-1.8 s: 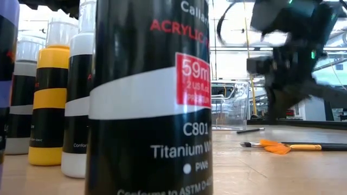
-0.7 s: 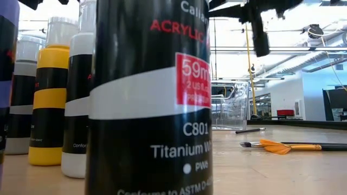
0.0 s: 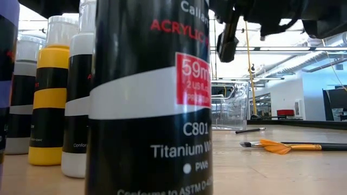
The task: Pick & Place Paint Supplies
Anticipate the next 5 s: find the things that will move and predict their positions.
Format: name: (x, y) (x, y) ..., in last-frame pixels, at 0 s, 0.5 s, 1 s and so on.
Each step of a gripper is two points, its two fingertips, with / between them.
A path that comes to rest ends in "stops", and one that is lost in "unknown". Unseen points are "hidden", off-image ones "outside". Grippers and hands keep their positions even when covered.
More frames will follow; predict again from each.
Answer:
right gripper: (176, 11)/(176, 14) (176, 8)/(176, 11) (176, 8)/(176, 11) (177, 8)/(177, 13) (181, 13)/(182, 22) (192, 40)/(193, 45) (220, 28)/(221, 31) (246, 24)/(247, 27) (248, 37)/(248, 39) (247, 40)/(247, 43) (246, 41)/(247, 44)
left gripper: (144, 5)/(144, 22) (149, 5)/(149, 22) (149, 10)/(149, 16) (149, 11)/(149, 14) outside outside outside (129, 29)/(129, 32) (132, 42)/(134, 44) (137, 42)/(140, 45) (140, 36)/(143, 41)

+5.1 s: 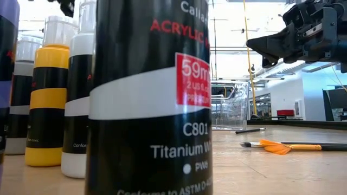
black paintbrush with silver ferrule: (252, 131) (252, 131) (252, 131) (252, 131) (252, 131) (252, 131) (252, 131) (252, 131) (254, 131) (268, 131) (236, 40)
clear plastic container: (220, 105) (220, 105) (220, 105) (220, 105) (220, 105) (220, 105) (218, 105) (216, 105) (215, 105) (212, 106) (211, 106)
right gripper: (246, 42)/(247, 44) (250, 39)/(250, 42) (251, 46)/(252, 48) (252, 52)/(253, 55) (262, 78)/(265, 80) (273, 103)/(277, 105) (268, 112)/(274, 114) (264, 121)/(271, 123) (265, 129)/(273, 130) (287, 129)/(291, 130) (252, 58)/(255, 60)
left gripper: (141, 35)/(144, 41) (111, 51)/(114, 57) (107, 56)/(110, 60) (103, 60)/(106, 62) (103, 60)/(106, 62) (103, 60)/(106, 62) (103, 60)/(106, 62) (103, 60)/(106, 62) (103, 60)/(106, 62) (103, 60)/(106, 62) (110, 49)/(112, 54)

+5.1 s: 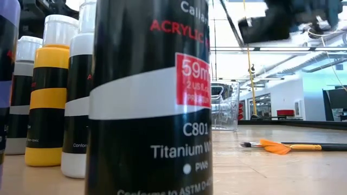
black paintbrush with silver ferrule: (228, 17) hidden hidden hidden hidden (261, 136) (276, 140) (290, 143) (290, 143) (294, 142) (299, 141)
right gripper: (242, 40)/(245, 43) (205, 24)/(205, 27) (203, 25)/(204, 27) (201, 25)/(202, 28) (200, 27)/(200, 30) (200, 31)/(202, 37) (230, 43)/(234, 48) (273, 70)/(286, 74) (306, 113)/(340, 118) (305, 125)/(330, 128) (305, 137)/(319, 138)
left gripper: (111, 46)/(114, 51) (133, 19)/(133, 30) (140, 15)/(140, 27) (146, 11)/(146, 24) (152, 8)/(152, 22) (152, 8)/(152, 22) outside outside outside outside outside

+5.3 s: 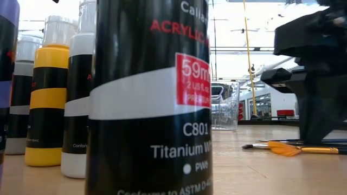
black paintbrush with silver ferrule: (301, 141) (257, 92) (213, 28) hidden hidden hidden hidden hidden hidden hidden hidden
right gripper: (305, 144)/(312, 145) (253, 90)/(257, 92) (212, 26)/(214, 29) (198, 25)/(199, 29) (184, 30)/(184, 34) (171, 27)/(171, 31) (168, 27)/(168, 31) (173, 21)/(173, 31) (196, 30)/(197, 38) (228, 34)/(229, 38) (241, 34)/(242, 37)
left gripper: outside outside outside (144, 12)/(144, 28) (146, 13)/(146, 29) (146, 16)/(146, 27) (146, 21)/(146, 24) (146, 16)/(146, 19) (141, 9)/(141, 12) (129, 24)/(129, 27) (124, 48)/(126, 50)

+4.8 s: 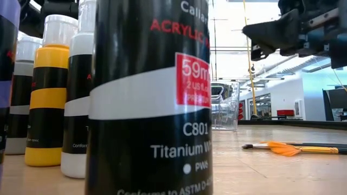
black paintbrush with orange tip: (316, 148) (316, 148) (316, 148) (316, 148) (316, 148) (316, 148) (316, 148) (316, 148) (316, 148) (316, 148) (297, 138)
right gripper: (242, 29)/(243, 31) (240, 42)/(241, 45) (240, 42)/(241, 45) (240, 42)/(241, 46) (242, 48)/(242, 51) (250, 56)/(251, 59) (272, 68)/(278, 73) outside outside outside (324, 137)/(331, 139)
left gripper: (122, 43)/(124, 46) (127, 54)/(130, 57) (136, 60)/(138, 62) (136, 59)/(139, 63) (127, 48)/(131, 54) (115, 40)/(118, 45) (108, 48)/(111, 53) stops

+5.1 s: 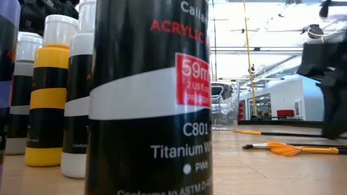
black paintbrush with orange tip: (293, 135) (264, 80) hidden hidden hidden hidden hidden hidden hidden hidden hidden
right gripper: (324, 137)/(331, 139) (261, 80)/(265, 80) (212, 33)/(214, 35) (200, 12)/(200, 15) (199, 16)/(199, 20) (199, 25)/(199, 29) (200, 23)/(200, 27) (204, 17)/(205, 20) (215, 51)/(216, 53) (249, 48)/(250, 50) (247, 45)/(248, 49)
left gripper: (108, 46)/(111, 50) (117, 33)/(118, 41) (128, 23)/(128, 36) (145, 13)/(145, 29) outside outside outside outside (139, 15)/(139, 18) (132, 35)/(133, 37) (138, 43)/(140, 46)

